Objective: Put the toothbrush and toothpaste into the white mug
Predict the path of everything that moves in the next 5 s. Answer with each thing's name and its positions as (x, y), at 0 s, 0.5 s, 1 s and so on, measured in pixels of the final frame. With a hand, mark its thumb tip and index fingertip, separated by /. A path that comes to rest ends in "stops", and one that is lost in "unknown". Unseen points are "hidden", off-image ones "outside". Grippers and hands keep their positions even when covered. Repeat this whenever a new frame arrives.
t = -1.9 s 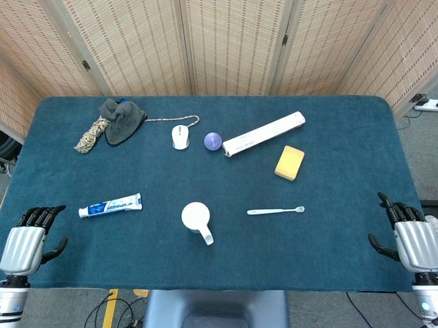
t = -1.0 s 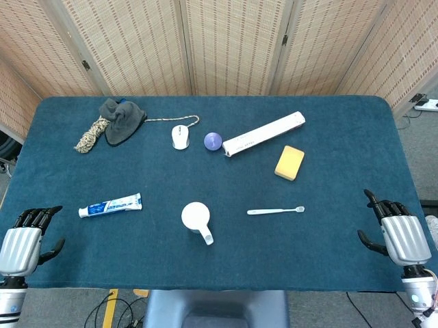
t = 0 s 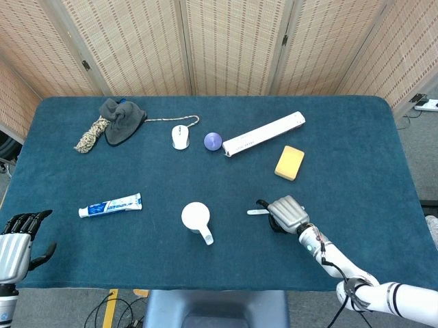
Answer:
white toothbrush: (276, 211) (276, 211) (277, 213) (280, 215) (279, 215) (274, 219) stops
right robot hand: (270, 216)/(257, 202) (265, 220)/(253, 209) (279, 233)/(270, 222) (294, 224)/(288, 214) (285, 217)/(278, 204) (268, 221)/(261, 212) (269, 232)/(265, 207) (272, 227)/(268, 208) (270, 227)/(268, 212) (268, 225)/(267, 212) (266, 222)/(266, 212)

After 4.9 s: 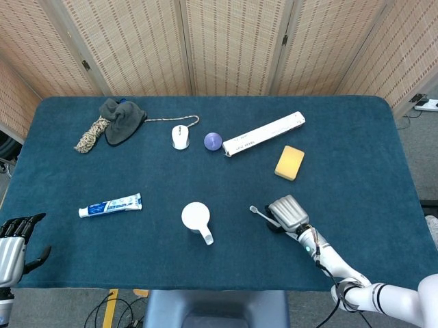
white toothbrush: (275, 223) (264, 215) (228, 207) (194, 199) (181, 198) (175, 202) (180, 207) (184, 214) stops
left robot hand: (50, 246)/(46, 214) (49, 245)/(45, 213) (46, 248)/(41, 215) (43, 250)/(37, 218) (39, 252)/(33, 220) (37, 253)/(31, 221) (38, 252)/(32, 220) (41, 250)/(36, 218) (50, 241)/(48, 209) (75, 218)/(78, 190) (95, 205)/(103, 181)
right robot hand: (268, 223)/(268, 213) (258, 215)/(260, 207) (222, 207)/(225, 199) (189, 201)/(192, 192) (175, 200)/(178, 191) (169, 204)/(172, 196) (176, 209)/(177, 202) (181, 210)/(174, 195) (200, 203)/(188, 184) (240, 190)/(231, 169) (267, 184)/(260, 163)

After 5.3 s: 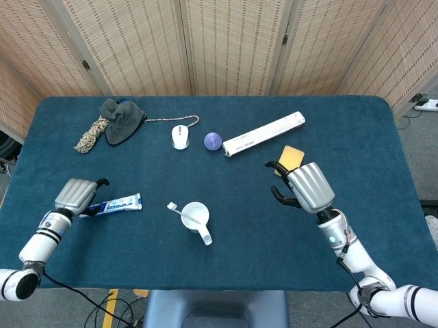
blue and white toothpaste tube: (112, 206) (112, 206) (113, 211) (114, 213) (114, 213) (113, 209) (112, 204) (114, 193) (141, 185) (166, 183) (181, 187)
left robot hand: (100, 208)/(109, 184) (102, 220)/(110, 199) (101, 227)/(110, 205) (106, 225)/(116, 203) (113, 222)/(122, 203) (116, 218)/(121, 201) (116, 211)/(117, 195) (117, 199)/(114, 181) (139, 190)/(132, 166) (163, 189)/(157, 163) (179, 193)/(175, 167)
right robot hand: (272, 187)/(265, 165) (276, 189)/(268, 167) (277, 188)/(270, 166) (281, 187)/(274, 166) (283, 187)/(277, 166) (284, 187)/(278, 166) (285, 187)/(280, 165) (286, 187)/(280, 166) (291, 184)/(286, 162) (298, 180)/(294, 157) (302, 179)/(298, 156)

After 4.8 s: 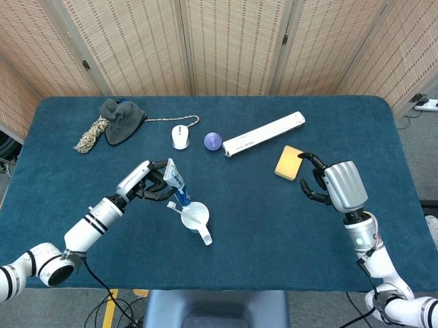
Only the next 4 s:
blue and white toothpaste tube: (178, 183) (187, 193) (190, 202) (188, 208) (193, 209) stops
left robot hand: (175, 189)/(170, 163) (185, 198)/(183, 173) (188, 208)/(186, 182) (185, 215)/(190, 195) (180, 212)/(189, 189) (152, 194)/(158, 172) (102, 193)/(103, 170) (70, 215)/(67, 189) (55, 231)/(49, 202)
right robot hand: (302, 179)/(298, 156) (303, 179)/(299, 156) (302, 180)/(298, 156) (302, 180)/(298, 156) (304, 179)/(299, 156) (313, 180)/(309, 157) (333, 195)/(329, 171) (357, 211)/(359, 180) (372, 221)/(378, 184)

